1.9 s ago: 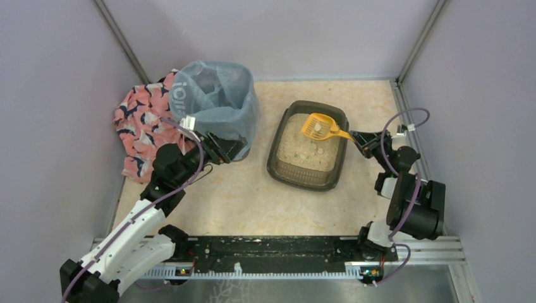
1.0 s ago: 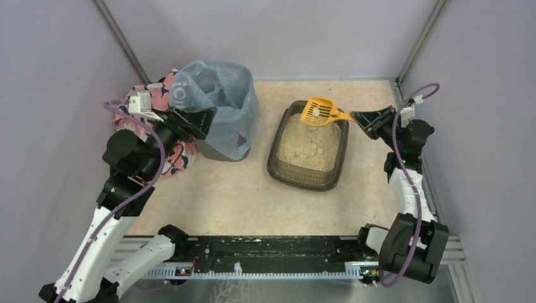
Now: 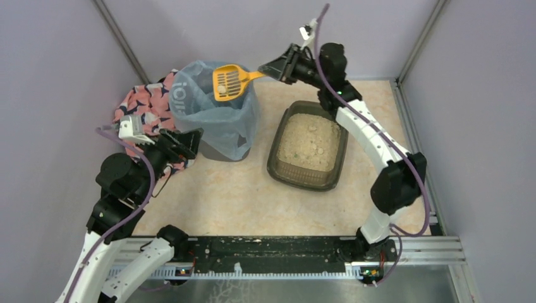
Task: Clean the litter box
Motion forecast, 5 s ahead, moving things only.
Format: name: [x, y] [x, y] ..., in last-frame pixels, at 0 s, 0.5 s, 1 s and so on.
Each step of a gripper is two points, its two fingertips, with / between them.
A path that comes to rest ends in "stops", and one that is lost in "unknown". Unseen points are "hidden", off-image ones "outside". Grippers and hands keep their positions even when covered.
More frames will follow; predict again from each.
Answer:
yellow litter scoop: [234, 81] [223, 81] [232, 69] [299, 84] [291, 134] [288, 146] [285, 144] [285, 143] [285, 141] [294, 128] [323, 101]
robot's left gripper: [180, 130]/[202, 128] [185, 143]/[206, 142] [191, 143]/[211, 144] [229, 136]/[245, 141] [258, 122]/[265, 130] [281, 150]/[281, 154] [278, 147]/[278, 147] [279, 148]/[279, 148] [280, 147]/[280, 147] [264, 143]/[274, 151] [237, 148]/[253, 156]
robot's right gripper: [259, 68]/[261, 69] [225, 79]/[228, 77] [259, 55]/[261, 54] [331, 86]/[332, 86] [327, 127]/[327, 125] [323, 132]/[323, 131] [325, 131]/[327, 123] [323, 120]/[323, 114] [316, 124]/[316, 123] [319, 111]/[319, 111] [356, 93]/[357, 94]

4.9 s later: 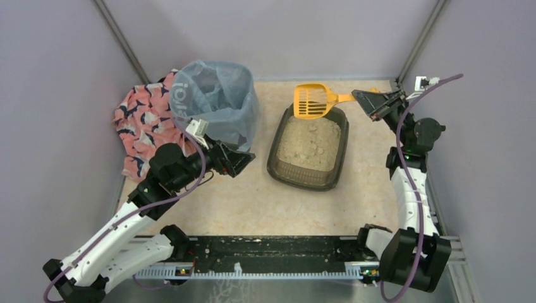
yellow litter scoop: [321, 100] [330, 107] [331, 116] [327, 121] [320, 120] [318, 127] [322, 127] [327, 126] [329, 127] [330, 130] [331, 133]
robot's left gripper: [238, 146]/[254, 154] [236, 156]/[251, 162] [238, 158]/[254, 163] [237, 157]/[254, 162] [238, 159]/[255, 164] [241, 161]/[258, 165] [243, 162]/[259, 166] [244, 162]/[260, 167] [243, 161]/[258, 167] stops
robot's right gripper: [354, 90]/[355, 91] [352, 94]/[355, 95] [342, 105]/[345, 106] [341, 105]/[344, 106] [332, 108]/[335, 109] [334, 118]/[336, 119] [340, 125]/[341, 127] [361, 121]/[361, 122] [362, 130]/[362, 132] stops

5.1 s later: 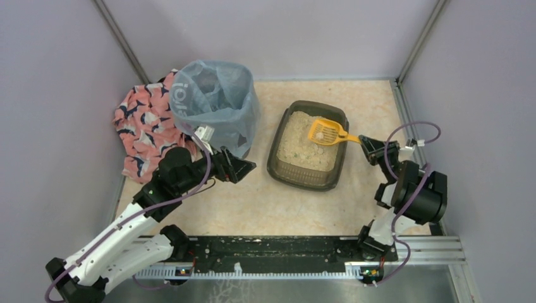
yellow litter scoop: [331, 133] [327, 131] [319, 134] [317, 117] [290, 88] [254, 75] [231, 75] [283, 64] [324, 98] [328, 134] [329, 140]
robot's left gripper: [240, 159]/[255, 164] [240, 159]/[256, 165] [239, 158]/[255, 164] [234, 157]/[250, 162] [229, 157]/[246, 162] [223, 159]/[240, 164] [220, 157]/[238, 161] [220, 160]/[239, 162] [239, 163]/[257, 165] [252, 162]/[269, 165] [251, 160]/[267, 163]
robot's right gripper: [361, 136]/[361, 137] [357, 130]/[357, 131] [349, 134]/[348, 135] [350, 116]/[350, 117] [332, 80]/[332, 82] [279, 51]/[280, 53] [236, 67]/[238, 66] [285, 49]/[288, 48] [345, 98]/[348, 99] [338, 127]/[342, 127] [335, 122]/[338, 122]

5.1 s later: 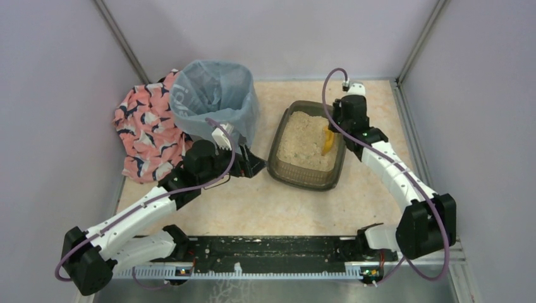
yellow litter scoop: [328, 138] [318, 135] [316, 135] [312, 137] [312, 140] [311, 135] [316, 132] [324, 131] [324, 132] [319, 136] [318, 138]
robot's right gripper: [332, 118]/[335, 119] [327, 114]/[330, 115] [331, 120]/[333, 121] [324, 123]/[326, 124] [327, 130]/[328, 131] [337, 124]/[338, 126] [346, 126]/[346, 127] [353, 131]/[353, 132] [357, 131]/[357, 133] [352, 134]/[352, 135] [348, 139]/[348, 141]

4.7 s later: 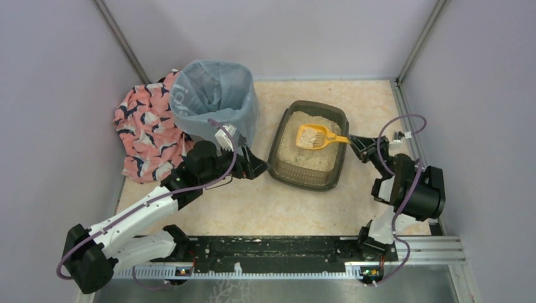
yellow litter scoop: [318, 136] [318, 139] [318, 141] [318, 141] [318, 137] [318, 122] [312, 102] [309, 100] [311, 107] [317, 110] [319, 111]
robot's left gripper: [255, 162]/[270, 165] [266, 146]/[282, 150] [274, 142]/[289, 147] [273, 141]/[288, 147] [271, 139]/[286, 145] [271, 128]/[285, 136] [242, 111]/[263, 118] [213, 110]/[236, 114] [213, 113]/[236, 117] stops
robot's right gripper: [349, 135]/[349, 137] [345, 140]/[344, 141] [345, 140]/[345, 142] [349, 140]/[349, 142] [346, 141]/[346, 143] [353, 125]/[352, 126] [349, 97]/[349, 98] [346, 91]/[346, 92] [344, 98]/[344, 100] [355, 106]/[355, 108] [354, 109]/[353, 111]

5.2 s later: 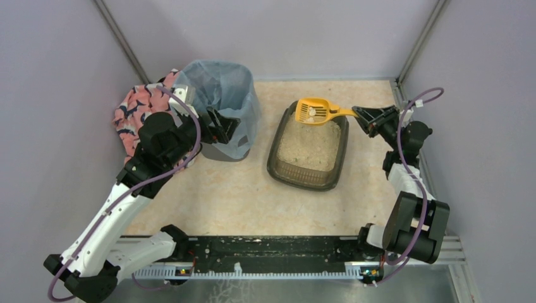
yellow litter scoop: [319, 111] [322, 105] [304, 96] [273, 85] [243, 76] [231, 75] [225, 77] [310, 57] [324, 116] stops
robot's left gripper: [215, 115]/[238, 118] [215, 116]/[237, 119] [215, 117]/[237, 120] [210, 119]/[232, 122] [206, 122]/[228, 125] [203, 123]/[226, 126] [206, 126]/[229, 128] [213, 129]/[236, 131] [246, 137]/[264, 143] [250, 136]/[268, 143] [250, 142]/[267, 148]
robot's right gripper: [353, 108]/[353, 110] [359, 106]/[358, 108] [343, 92]/[343, 94] [309, 74]/[309, 76] [269, 59]/[270, 61] [232, 59]/[235, 58] [230, 66]/[233, 64] [341, 49]/[343, 50] [346, 108]/[348, 109] [340, 102]/[343, 102] [327, 91]/[331, 91]

